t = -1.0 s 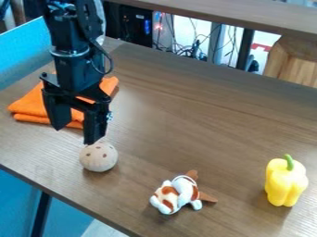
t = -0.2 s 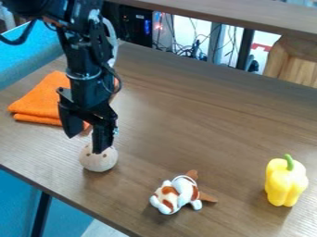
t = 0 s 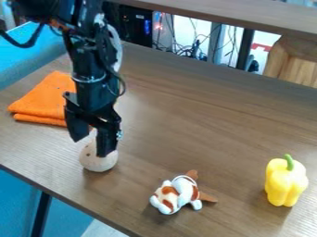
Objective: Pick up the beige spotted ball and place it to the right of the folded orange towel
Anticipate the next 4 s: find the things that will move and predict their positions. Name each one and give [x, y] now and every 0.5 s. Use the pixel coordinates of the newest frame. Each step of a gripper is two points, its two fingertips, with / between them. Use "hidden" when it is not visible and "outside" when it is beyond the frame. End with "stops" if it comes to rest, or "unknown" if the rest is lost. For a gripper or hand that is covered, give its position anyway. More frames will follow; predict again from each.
beige spotted ball: [99, 156] [95, 156] [95, 155] [116, 111] [154, 90] [157, 98] [153, 106] [146, 110] [146, 110]
black robot gripper: [77, 141]/[102, 156] [72, 150]/[98, 167] [75, 154]/[95, 167] [97, 111]/[116, 119] [136, 91]/[155, 96] [140, 101]/[161, 106] [133, 96]/[158, 101] [117, 76]/[146, 81] [103, 82]/[131, 90]

